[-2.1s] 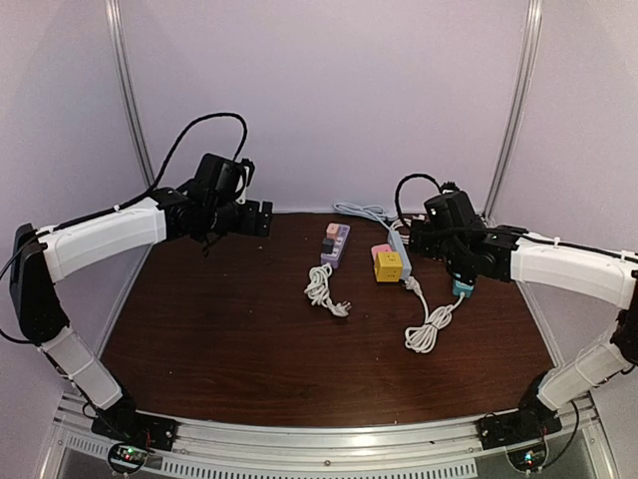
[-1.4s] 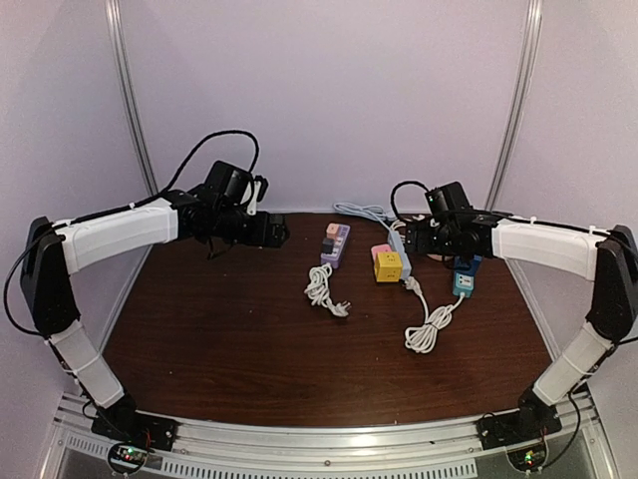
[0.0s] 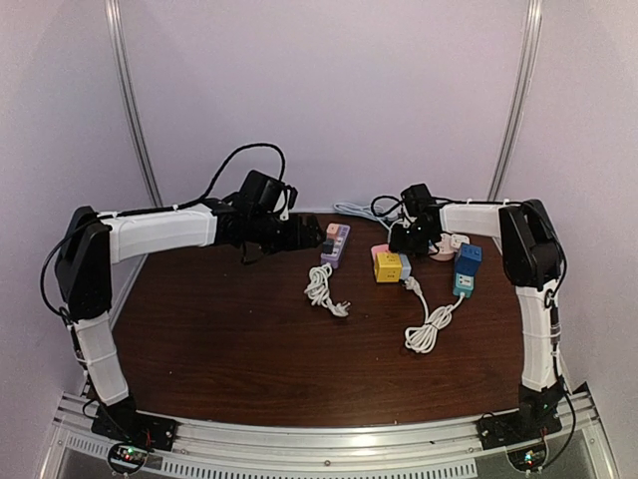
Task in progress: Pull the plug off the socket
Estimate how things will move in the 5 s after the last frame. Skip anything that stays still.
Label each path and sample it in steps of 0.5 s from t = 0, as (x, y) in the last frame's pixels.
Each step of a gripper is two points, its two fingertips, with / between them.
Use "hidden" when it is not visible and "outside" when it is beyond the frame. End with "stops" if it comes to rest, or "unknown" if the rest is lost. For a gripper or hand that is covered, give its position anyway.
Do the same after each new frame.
yellow cube adapter: (388, 266) (385, 274) (381, 275) (374, 254) (374, 242) (376, 240) (376, 243) (378, 256) (388, 270) (389, 284) (389, 293)
flat pink adapter: (381, 253) (376, 260) (366, 261) (353, 242) (350, 228) (351, 225) (352, 221) (344, 190) (292, 231) (272, 247) (260, 255)
light blue power strip: (400, 255) (395, 263) (385, 263) (374, 245) (371, 235) (371, 234) (372, 235) (377, 248) (397, 260) (401, 270) (401, 277)
white bundled cord of teal strip: (428, 321) (435, 328) (440, 331) stops
robot's left gripper: (292, 245)/(325, 239) (308, 261)/(338, 253) (321, 275)/(348, 263) (333, 258)/(343, 234) (342, 240)/(343, 222) (352, 229)/(352, 225) (352, 227)/(352, 223) (346, 190)/(343, 187) (289, 236)/(290, 232) (265, 237)/(269, 236) (256, 253)/(261, 253)
robot's right gripper: (390, 248)/(404, 251) (394, 259)/(401, 261) (384, 262)/(390, 266) (373, 236)/(375, 242) (372, 221)/(373, 229) (372, 224)/(372, 232) (374, 224)/(375, 230) (376, 239)/(378, 246) (397, 250)/(403, 255) (400, 260)/(409, 262) (397, 271)/(405, 271)

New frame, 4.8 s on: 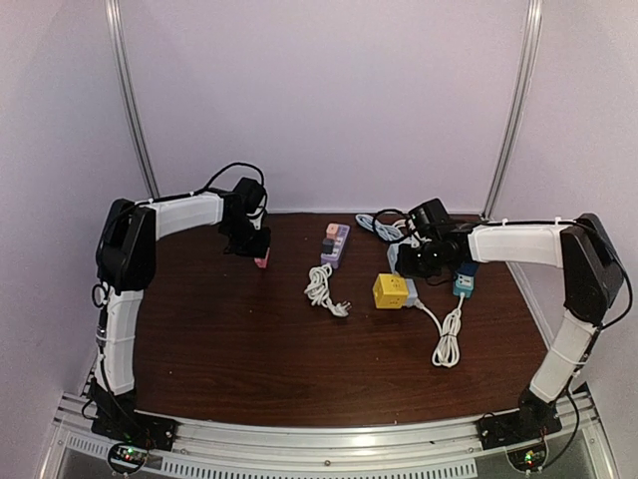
yellow cube adapter: (390, 291) (388, 295) (384, 292) (378, 283) (371, 269) (366, 268) (368, 268) (370, 271) (362, 269) (334, 254) (273, 241)
light blue power strip: (403, 275) (400, 278) (397, 276) (394, 269) (387, 257) (382, 255) (385, 255) (386, 255) (381, 253) (392, 263) (390, 270)
robot's left gripper: (259, 256)/(264, 256) (249, 253)/(262, 253) (245, 240)/(272, 241) (294, 256)/(321, 251) (340, 273)/(365, 263) (350, 270)/(368, 260) (354, 268)/(371, 258) (356, 272)/(372, 262) (348, 271)/(364, 261) (326, 251)/(340, 239) (247, 239)/(261, 226)
robot's right gripper: (398, 267)/(407, 268) (395, 271)/(403, 272) (392, 271)/(401, 272) (389, 259)/(398, 260) (382, 248)/(390, 251) (376, 247)/(384, 251) (380, 244)/(389, 247) (385, 247)/(393, 250) (379, 245)/(387, 248) (402, 255)/(410, 257) (386, 260)/(394, 262)

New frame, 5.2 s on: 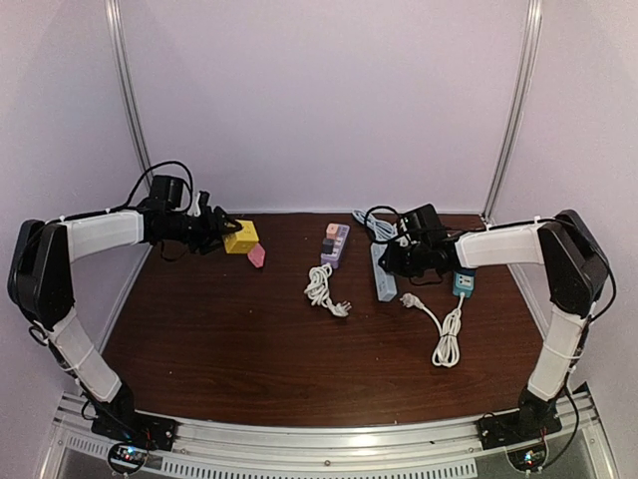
yellow cube adapter: (240, 237) (232, 270) (234, 279) (236, 284) (235, 285) (226, 286) (210, 289) stops
light blue power strip: (384, 271) (381, 277) (381, 280) (377, 286) stops
robot's left gripper: (228, 242)/(241, 228) (218, 274)/(231, 260) (221, 283)/(233, 269) (224, 289)/(235, 275) (222, 288)/(235, 275) (211, 289)/(230, 275) (196, 283)/(220, 273) (267, 223)/(293, 224) (313, 243)/(334, 247) (318, 244)/(334, 247) (323, 241)/(332, 243)
robot's right gripper: (381, 262)/(389, 265) (377, 269)/(385, 271) (378, 271)/(386, 273) (374, 271)/(391, 275) (376, 268)/(395, 272) (377, 264)/(397, 269) (377, 261)/(397, 265) (374, 248)/(394, 253) (377, 245)/(397, 251) (378, 246)/(398, 252) (372, 241)/(392, 247)

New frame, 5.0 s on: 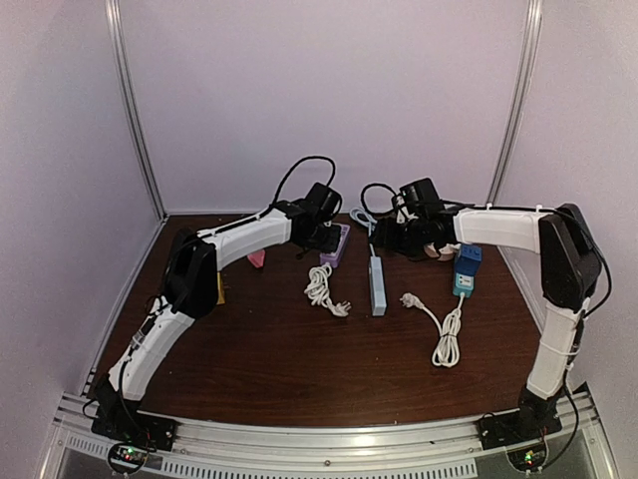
purple power strip: (335, 245) (313, 262) (317, 266) (321, 269) (322, 270) (321, 269) (326, 268) (331, 269) (340, 273) stops
small black plug: hidden (302, 261) (304, 270) (306, 274) (308, 276) (307, 277) (310, 275) (299, 259) (275, 248) (252, 241) (230, 236)
small peach plug: hidden hidden (308, 259) (309, 261) (310, 262) (309, 263) (313, 263) (321, 263) (337, 260) stops
robot's left gripper: (323, 241)/(332, 243) (298, 261)/(307, 260) (298, 271)/(305, 267) (302, 275)/(309, 270) (303, 276)/(310, 271) (306, 285)/(314, 280) (307, 282)/(314, 278) (298, 265)/(305, 260) (264, 249)/(271, 243) (223, 230)/(229, 223) (229, 242)/(234, 236)
robot's right gripper: (371, 240)/(390, 246) (339, 244)/(358, 252) (319, 261)/(338, 269) (321, 269)/(336, 277) (321, 272)/(330, 277) (322, 271)/(330, 276) (327, 269)/(335, 274) (331, 269)/(340, 274) (340, 273)/(358, 282) (340, 251)/(366, 262) (344, 252)/(372, 262)

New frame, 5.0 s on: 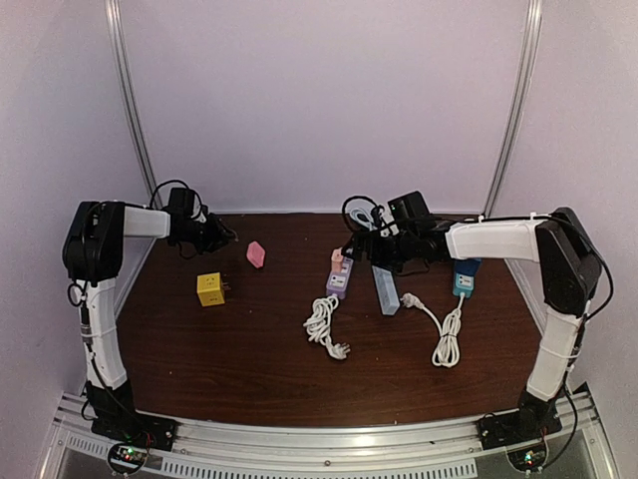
purple power strip: (340, 273) (340, 273) (340, 273) (340, 273) (340, 273) (334, 280) (325, 293) (325, 293) (325, 293) (323, 291) (323, 287)
small peach plug: (337, 260) (337, 260) (337, 260) (337, 260) (337, 260) (331, 267) (321, 281) (320, 281) (320, 281) (314, 280) (312, 280)
robot's left gripper: (228, 241)/(233, 235) (229, 248)/(236, 239) (222, 256)/(233, 244) (223, 232)/(239, 223) (271, 235)/(291, 231) (299, 253)/(321, 254) (310, 262)/(333, 265) (314, 265)/(333, 271) (314, 275)/(328, 280) (314, 274)/(323, 276) (307, 277)/(315, 273)
robot's right gripper: (343, 252)/(372, 262) (346, 254)/(374, 264) (348, 257)/(377, 266) (348, 249)/(371, 258) (351, 240)/(364, 244) (347, 250)/(356, 253) (343, 264)/(356, 269) (362, 251)/(376, 257) (361, 255)/(374, 262) (345, 256)/(363, 264) (329, 264)/(349, 273)

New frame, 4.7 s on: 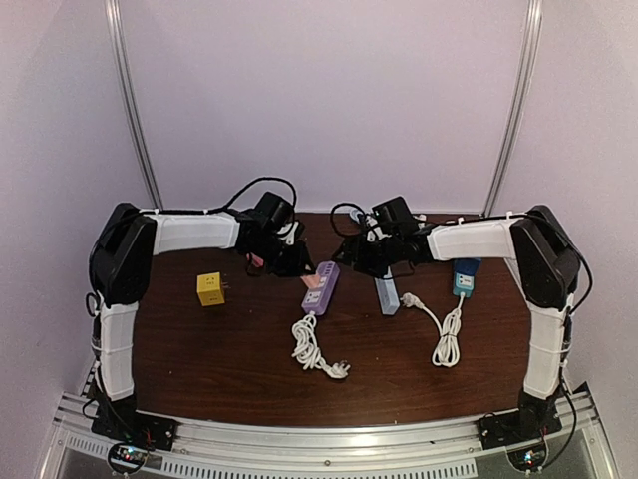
small peach plug: (310, 279) (313, 280) (316, 280) (313, 273) (305, 261) (297, 249) (298, 246) (299, 241) (299, 240) (295, 243) (295, 243)
robot's left gripper: (306, 275)/(314, 273) (310, 278)/(317, 274) (311, 277)/(318, 273) (310, 273)/(317, 269) (306, 258)/(313, 254) (291, 247)/(298, 243) (296, 239)/(303, 235) (298, 235)/(304, 231) (292, 237)/(299, 233) (281, 244)/(297, 235) (279, 219)/(300, 210)
robot's right gripper: (334, 258)/(355, 268) (326, 272)/(344, 280) (331, 273)/(339, 277) (332, 271)/(341, 274) (332, 271)/(341, 275) (327, 272)/(339, 279) (323, 267)/(346, 277) (337, 236)/(366, 247) (389, 233)/(419, 245) (422, 232)/(453, 244) (450, 243)/(482, 252)

